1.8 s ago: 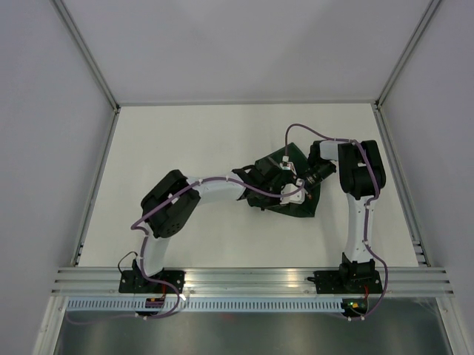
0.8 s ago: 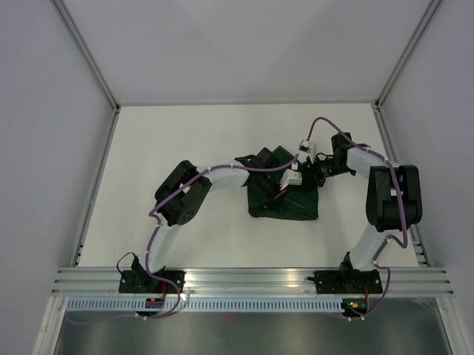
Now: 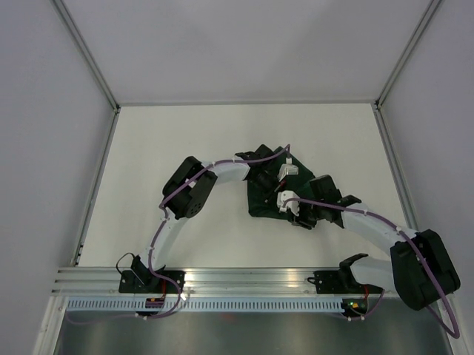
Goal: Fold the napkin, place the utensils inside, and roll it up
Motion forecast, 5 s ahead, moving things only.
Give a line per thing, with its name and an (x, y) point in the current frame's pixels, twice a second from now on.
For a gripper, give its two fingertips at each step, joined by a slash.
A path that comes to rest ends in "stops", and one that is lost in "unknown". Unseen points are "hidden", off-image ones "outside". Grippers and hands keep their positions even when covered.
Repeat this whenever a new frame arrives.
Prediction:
dark green napkin: (282, 186) (282, 186) (278, 184) (270, 183) (267, 182) (265, 181) (262, 183) (262, 183) (269, 186) (276, 190) (276, 191)
robot's left gripper: (282, 214)/(282, 214) (282, 213)/(282, 213) (280, 212)/(280, 212) (273, 207)/(273, 207) (272, 207)/(272, 207) (271, 203)/(271, 203) (262, 183)/(262, 183) (219, 145)/(219, 145) (242, 168)/(245, 171) (265, 208)/(267, 213) (269, 217)/(270, 222)
robot's right gripper: (292, 223)/(292, 215) (287, 222)/(287, 212) (282, 217)/(282, 207) (275, 211)/(275, 205) (274, 211)/(274, 207) (273, 211)/(273, 207) (270, 211)/(270, 208) (269, 210)/(269, 208) (273, 217)/(273, 216) stops

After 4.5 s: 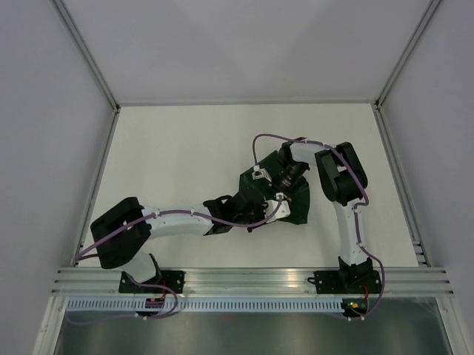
robot's left gripper: (266, 215)/(267, 220) (269, 217)/(270, 222) (272, 212)/(273, 219) (273, 212)/(274, 220) (276, 218)/(276, 218) (279, 219)/(279, 219) (278, 218)/(278, 218) (277, 221)/(277, 221) (276, 221)/(276, 221) (276, 221)/(276, 221) (274, 218)/(275, 218)
robot's right gripper: (275, 218)/(275, 217) (275, 218)/(275, 217) (275, 218)/(276, 217) (276, 218)/(276, 217) (278, 217)/(279, 216) (292, 183)/(295, 180) (306, 186)/(309, 179) (286, 218)/(287, 205) (282, 225)/(281, 211) (279, 221)/(279, 211) (277, 218)/(277, 214)

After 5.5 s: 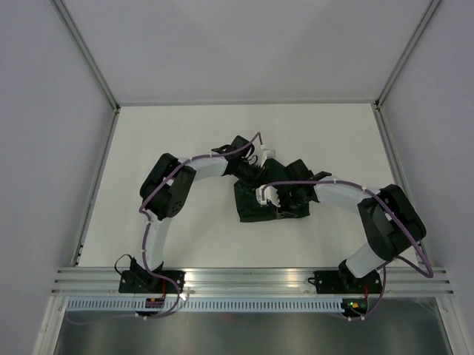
dark green napkin: (270, 192) (271, 191) (278, 199) (280, 199) (281, 198) (283, 198) (285, 197) (286, 200) (287, 203) (286, 202) (283, 202)
robot's left gripper: (267, 198)/(269, 199) (243, 171)/(246, 172) (258, 190)/(262, 195) (272, 216)/(274, 223) (276, 216)/(277, 226) (279, 217)/(279, 223) (281, 219)/(281, 219) stops
robot's right gripper: (277, 217)/(277, 213) (278, 213)/(277, 213) (282, 223)/(282, 222) (284, 223)/(284, 223) (284, 223)/(284, 223) (285, 222)/(285, 222) (286, 221)/(286, 219) (290, 194)/(293, 188) (298, 204)/(302, 193) (293, 227)/(294, 214) (290, 228)/(291, 217)

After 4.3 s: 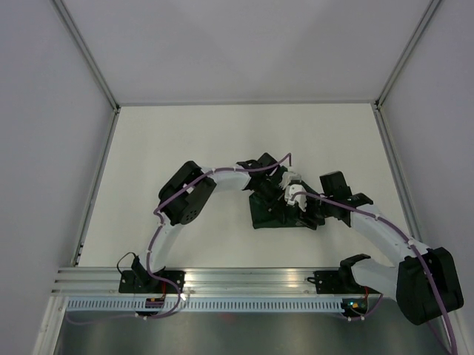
dark green napkin: (287, 203) (284, 202) (280, 201) (277, 193) (275, 188) (276, 194) (278, 199) (278, 199) (279, 199) (281, 199) (284, 199)
robot's left gripper: (285, 222)/(285, 222) (284, 222)/(284, 222) (281, 220)/(282, 220) (273, 207)/(275, 206) (265, 180)/(267, 180) (251, 173)/(254, 175) (269, 199)/(273, 204) (277, 216)/(279, 224) (279, 213)/(280, 220) (281, 218)/(281, 218) (285, 217)/(285, 217)
robot's right gripper: (295, 223)/(297, 210) (291, 229)/(291, 216) (288, 222)/(289, 219) (280, 211)/(280, 209) (279, 208)/(279, 206) (281, 213)/(281, 213) (283, 215)/(283, 215) (283, 216)/(283, 216) (283, 216)/(283, 216) (285, 214)/(285, 214) (294, 186)/(297, 182)

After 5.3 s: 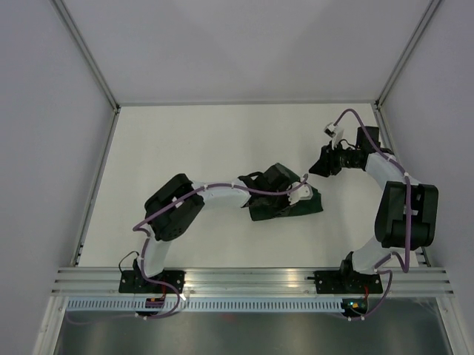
dark green napkin: (285, 199) (279, 201) (275, 205) (272, 207) (272, 204) (269, 202) (269, 203) (271, 205) (275, 205) stops
robot's left gripper: (286, 214)/(286, 214) (283, 213)/(283, 213) (278, 220)/(278, 220) (276, 223)/(276, 223) (272, 217)/(274, 217) (263, 183)/(265, 184) (254, 189)/(259, 193) (269, 217)/(271, 224) (273, 217)/(274, 225) (271, 211)/(272, 222) (274, 211)/(274, 221)
robot's right gripper: (309, 170)/(313, 167) (305, 197)/(309, 188) (284, 221)/(285, 209) (282, 225)/(282, 215) (278, 219)/(278, 217) (276, 215)/(276, 214) (277, 219)/(277, 218) (278, 221)/(278, 220) stops

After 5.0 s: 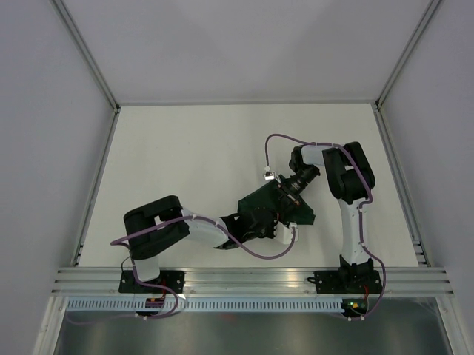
dark green napkin: (276, 205) (279, 206) (282, 206) (285, 208) (285, 209) (281, 215) (279, 216) (277, 217) (273, 215) (270, 216) (271, 219)
robot's left gripper: (274, 211)/(274, 221) (277, 215)/(277, 220) (281, 217)/(281, 221) (285, 219)/(285, 221) (284, 220)/(285, 221) (279, 227)/(279, 227) (277, 229)/(277, 229) (275, 228)/(276, 228) (268, 217)/(270, 216) (248, 193)/(250, 193) (248, 187)/(253, 192)
robot's right gripper: (280, 220)/(280, 220) (282, 220)/(283, 220) (282, 203)/(284, 200) (305, 171)/(309, 167) (301, 200)/(305, 190) (291, 223)/(292, 209) (284, 232)/(283, 219) (282, 230)/(281, 225) (279, 225)/(278, 221) (277, 224)/(277, 222) (278, 230)/(277, 229)

